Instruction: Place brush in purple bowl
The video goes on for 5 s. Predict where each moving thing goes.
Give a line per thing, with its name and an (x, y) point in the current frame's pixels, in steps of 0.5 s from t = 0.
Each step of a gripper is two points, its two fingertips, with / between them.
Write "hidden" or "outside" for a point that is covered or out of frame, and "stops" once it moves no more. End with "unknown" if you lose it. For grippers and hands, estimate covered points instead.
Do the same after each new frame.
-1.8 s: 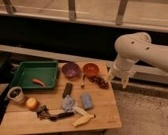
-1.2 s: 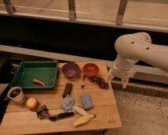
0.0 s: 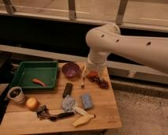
robot's right gripper: (85, 76)/(103, 79) (68, 78)/(87, 78) (69, 78)/(88, 77) (56, 88)/(74, 85) (41, 97)/(59, 94) (41, 97)/(60, 94) (38, 103)/(56, 99) (36, 105)/(54, 101) (36, 110)/(53, 104) (38, 113)/(55, 107) (38, 115)/(55, 108)

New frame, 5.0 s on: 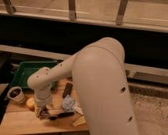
black-handled brush: (53, 115) (53, 115) (53, 115) (53, 115) (53, 115) (53, 115) (54, 115) (56, 112) (59, 106) (63, 98) (66, 90)
robot's right gripper: (38, 115)/(55, 108) (42, 117)/(57, 109) (41, 116)/(57, 108) (41, 117)/(56, 109) (42, 118)/(57, 110) (44, 118)/(54, 113) (48, 116)/(49, 115) (50, 111)/(51, 111) (54, 101)/(55, 101) (61, 85)/(63, 85) (63, 83)/(64, 82)

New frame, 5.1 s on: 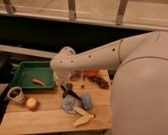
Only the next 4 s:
black-handled brush: (67, 89) (68, 83) (69, 78) (68, 78) (69, 77) (70, 73) (71, 74) (72, 76) (73, 77)
robot's right gripper: (63, 83)/(64, 82) (65, 77)/(66, 77) (67, 72)/(68, 72) (68, 72)/(69, 72) (68, 71)/(69, 72) (67, 68)/(68, 68) (66, 69)/(72, 69) (65, 70)/(76, 70) (65, 68)/(77, 68)

